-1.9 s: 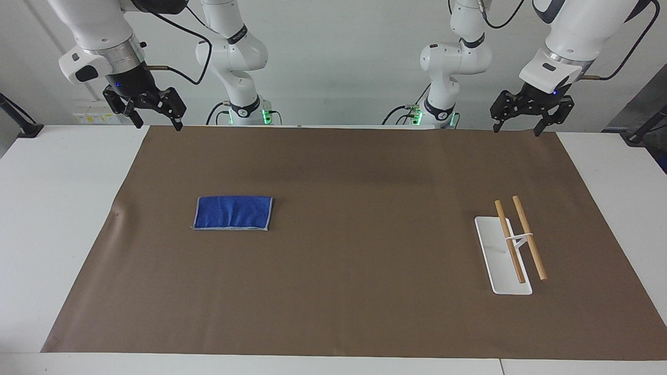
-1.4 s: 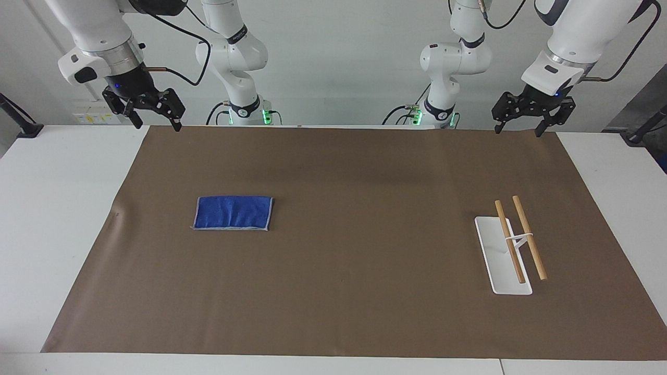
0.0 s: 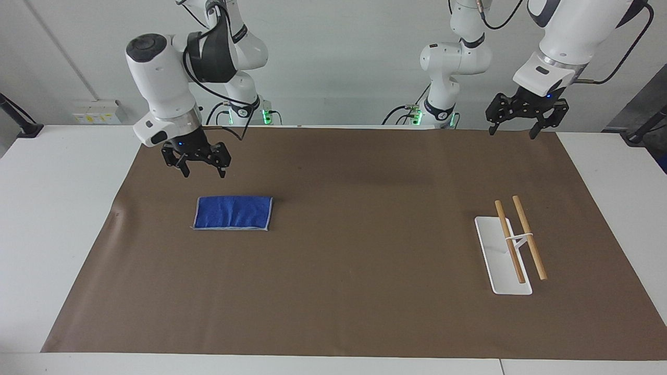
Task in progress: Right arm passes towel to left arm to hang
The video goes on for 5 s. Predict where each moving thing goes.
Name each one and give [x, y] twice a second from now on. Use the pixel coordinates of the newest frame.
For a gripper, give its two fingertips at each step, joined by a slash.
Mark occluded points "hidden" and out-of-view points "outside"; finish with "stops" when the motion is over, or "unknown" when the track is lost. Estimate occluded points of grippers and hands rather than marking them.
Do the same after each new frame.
blue towel: [233, 213] [233, 213] [233, 213] [233, 213] [233, 214] [232, 213] [228, 209] [271, 183] [335, 155] [355, 146] [357, 146]
robot's left gripper: [494, 132]/[531, 135] [487, 133]/[525, 137] [485, 137]/[524, 141] [483, 138]/[522, 142] [482, 141]/[520, 145] [482, 142]/[520, 146] [478, 147]/[515, 150] [440, 155]/[466, 155] [397, 151]/[410, 147] [373, 147]/[373, 135] [374, 148]/[369, 139]
robot's right gripper: [188, 174]/[221, 175] [211, 203]/[239, 203] [214, 212]/[241, 212] [218, 213]/[239, 213] [228, 215]/[230, 215] [224, 207]/[226, 207] [247, 185]/[249, 184] [297, 166]/[299, 165] [326, 148]/[327, 147] [350, 139]/[351, 138] [349, 141]/[350, 139]

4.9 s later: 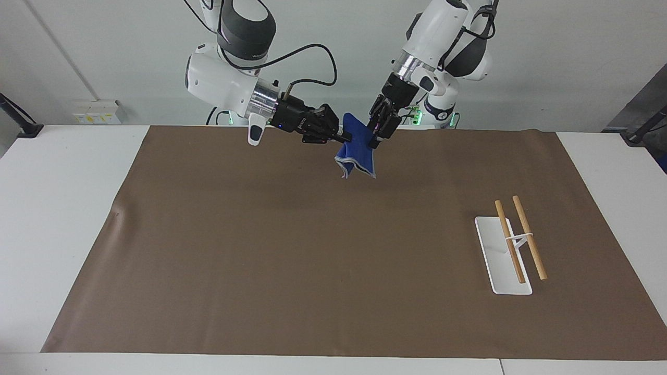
blue towel: [356, 146] [357, 147] [365, 155] [404, 193] [454, 222] [509, 247] [532, 241] [537, 240] [517, 241] stops
robot's left gripper: [373, 147]/[367, 135] [380, 153]/[380, 152] [391, 158]/[391, 158] [424, 178]/[423, 178] [465, 223]/[464, 223] [535, 235]/[535, 235] [578, 231]/[577, 230] [578, 227]/[575, 226] [592, 228]/[575, 216] [546, 234]/[557, 225] [496, 225]/[523, 226]
robot's right gripper: [349, 140]/[350, 139] [348, 142]/[349, 140] [346, 143]/[349, 141] [299, 168]/[318, 158] [242, 174]/[275, 172] [191, 139]/[226, 142] [162, 113]/[198, 118] [141, 121]/[178, 125] [145, 126]/[181, 130] stops

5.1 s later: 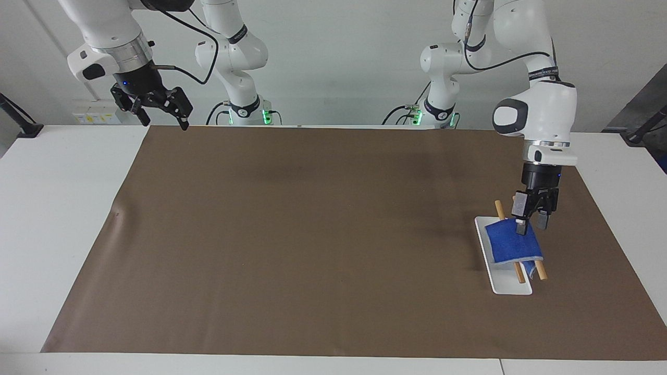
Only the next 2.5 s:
robot's left gripper: [493, 223]/[522, 224] [494, 189]/[533, 192] [504, 152]/[545, 153] [496, 138]/[534, 140] [499, 137]/[537, 138] [504, 137]/[542, 138]

